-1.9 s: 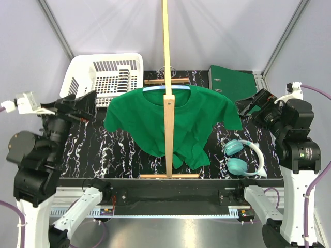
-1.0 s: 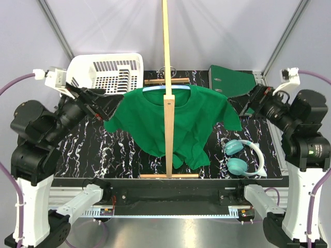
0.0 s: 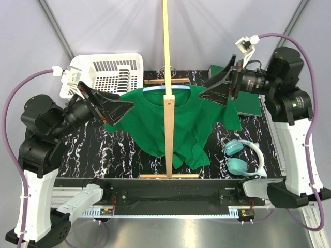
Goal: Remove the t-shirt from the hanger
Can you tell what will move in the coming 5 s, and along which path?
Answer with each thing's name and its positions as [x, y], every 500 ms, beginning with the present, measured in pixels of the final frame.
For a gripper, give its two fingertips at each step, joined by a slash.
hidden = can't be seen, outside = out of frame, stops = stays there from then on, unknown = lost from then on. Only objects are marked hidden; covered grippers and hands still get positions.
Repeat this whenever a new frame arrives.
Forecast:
green t-shirt: [172, 122] [172, 122] [170, 120] [169, 116] [166, 110] [165, 104] [175, 106] [175, 107] [172, 106] [168, 103] [168, 91]
light blue hanger: [167, 91] [167, 91] [165, 89] [163, 83] [160, 76] [159, 69] [169, 70] [169, 71] [166, 70] [164, 68] [166, 57]
robot's left gripper: [120, 95]/[132, 102] [123, 99]/[134, 108] [126, 101]/[135, 109] [125, 103]/[133, 110] [119, 104]/[126, 106] [117, 105]/[126, 106] [117, 106]/[127, 107] [117, 107]/[128, 109] stops
robot's right gripper: [199, 94]/[204, 84] [191, 100]/[196, 90] [191, 101]/[194, 95] [188, 100]/[189, 98] [183, 94]/[183, 94] [178, 81]/[177, 82] [185, 84]/[187, 84] [189, 94]/[203, 89] [188, 100]/[197, 96] [188, 95]/[190, 94] [182, 85]/[183, 86]

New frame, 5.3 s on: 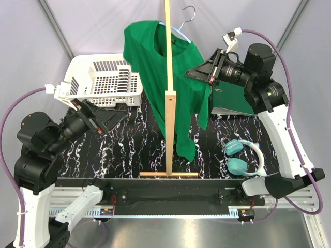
green t-shirt: [170, 79] [173, 83] [172, 107] [161, 114] [158, 116] [157, 118] [158, 121] [156, 121] [153, 124] [152, 125] [149, 130]
light blue hanger: [169, 45] [174, 55] [165, 84] [149, 97] [146, 100] [145, 102] [144, 106] [141, 106] [138, 108] [135, 110] [128, 119]
robot's left gripper: [115, 109]/[126, 111] [115, 109]/[126, 111] [134, 102]/[143, 102] [136, 95]/[146, 96] [142, 89]/[151, 89] [147, 87]/[149, 87] [144, 92]/[144, 92] [135, 92]/[135, 92] [133, 94]/[133, 94] [130, 96]/[130, 96] [113, 107]/[113, 107]
robot's right gripper: [186, 74]/[187, 75] [194, 75]/[195, 76] [179, 106]/[180, 107] [173, 118]/[173, 117] [171, 120]/[172, 120] [171, 122]/[171, 121] [169, 120]/[176, 117] [180, 120]/[194, 117] [183, 124]/[195, 119] [187, 119]/[188, 119] [191, 115]/[191, 115]

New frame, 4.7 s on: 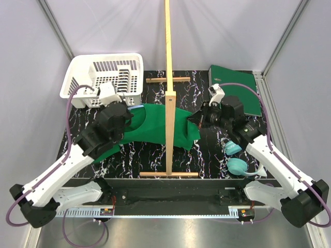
green t-shirt: [150, 128] [148, 131] [147, 135] [148, 138] [151, 135] [142, 132] [145, 131] [147, 132] [148, 132] stops
light blue hanger: [132, 115] [125, 122] [121, 125] [116, 123] [117, 125] [125, 115] [137, 116] [142, 120] [144, 121] stops
robot's left gripper: [123, 102]/[123, 102] [109, 111]/[109, 111] [102, 115]/[102, 115] [100, 119]/[100, 119] [94, 117]/[94, 117] [107, 99]/[107, 99] [126, 94]/[126, 94] [135, 99]/[135, 99] [135, 100]/[136, 100] [110, 107]/[125, 105] [120, 119]/[136, 116]
robot's right gripper: [189, 118]/[189, 118] [193, 114]/[193, 114] [206, 119]/[206, 119] [210, 122]/[210, 122] [206, 121]/[206, 121] [184, 113]/[193, 116] [180, 118]/[189, 115] [164, 131]/[168, 126] [164, 132]/[164, 132] [166, 134]/[167, 134] [166, 134]/[167, 134]

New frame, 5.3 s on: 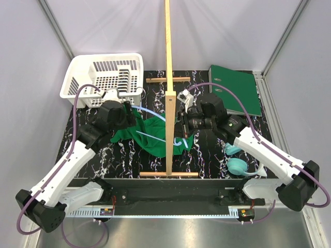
green t-shirt: [150, 132] [145, 132] [147, 132] [146, 133] [130, 134] [105, 137] [111, 146] [115, 148] stops
light blue hanger: [146, 121] [151, 123] [163, 132] [183, 133] [192, 123] [192, 123] [193, 120] [195, 111] [193, 95] [182, 70] [167, 50]
robot's left gripper: [121, 118]/[135, 116] [121, 115]/[121, 115] [111, 116]/[111, 116] [107, 121]/[107, 121] [72, 110]/[72, 110] [71, 80]/[71, 80] [113, 124]/[113, 124] [99, 144]/[107, 134] [91, 139]/[105, 125] [96, 135]/[111, 125] [98, 135]/[113, 124]
robot's right gripper: [167, 135]/[168, 135] [172, 139]/[172, 139] [188, 152]/[189, 151] [204, 154]/[204, 153] [208, 146]/[209, 146] [207, 145]/[208, 145] [209, 143]/[210, 143] [205, 132]/[207, 132] [201, 116]/[203, 116] [192, 88]/[193, 88] [183, 73]/[184, 73]

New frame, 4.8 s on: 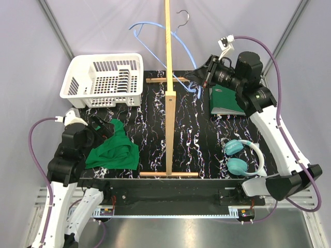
light blue hanger: [170, 52] [162, 48] [159, 45] [170, 46] [180, 48] [167, 52] [171, 53] [167, 55] [172, 53] [166, 53] [170, 54]
robot's left gripper: [98, 135]/[113, 125] [98, 135]/[113, 124] [98, 135]/[113, 124] [100, 135]/[115, 125] [104, 140]/[119, 130] [106, 141]/[121, 131] [102, 145]/[117, 133] [101, 154]/[112, 138] [106, 154]/[114, 138] [107, 157]/[114, 141] [109, 148]/[109, 148]
robot's right gripper: [186, 76]/[187, 76] [180, 70]/[181, 70] [176, 68]/[176, 68] [178, 63]/[183, 65] [186, 70]/[198, 73] [187, 66]/[200, 67] [205, 74]/[221, 81] [219, 100]/[235, 111] [202, 119]/[216, 127] stops

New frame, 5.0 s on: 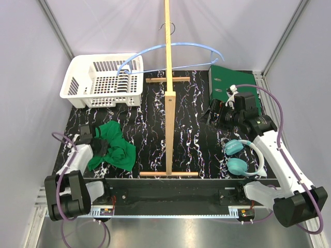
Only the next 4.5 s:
green t-shirt: [112, 147] [112, 137] [104, 99] [96, 68] [102, 80] [106, 84] stops
light blue hanger: [170, 54] [165, 53] [166, 55] [163, 56] [164, 57] stops
robot's left gripper: [109, 148]/[109, 148] [108, 138]/[108, 137] [99, 101]/[99, 101] [90, 65]/[90, 65] [94, 74]/[94, 73] [97, 80]/[99, 64] [113, 90]/[119, 76] [136, 110]/[146, 104] [142, 138]/[150, 140] [144, 150]/[149, 153]
robot's right gripper: [200, 121]/[215, 126] [200, 121]/[215, 126] [200, 121]/[214, 126] [200, 121]/[214, 126] [200, 121]/[214, 126] [199, 121]/[213, 126] [198, 122]/[212, 127] [191, 129]/[205, 134] [188, 144]/[198, 148] [199, 146]/[201, 147]

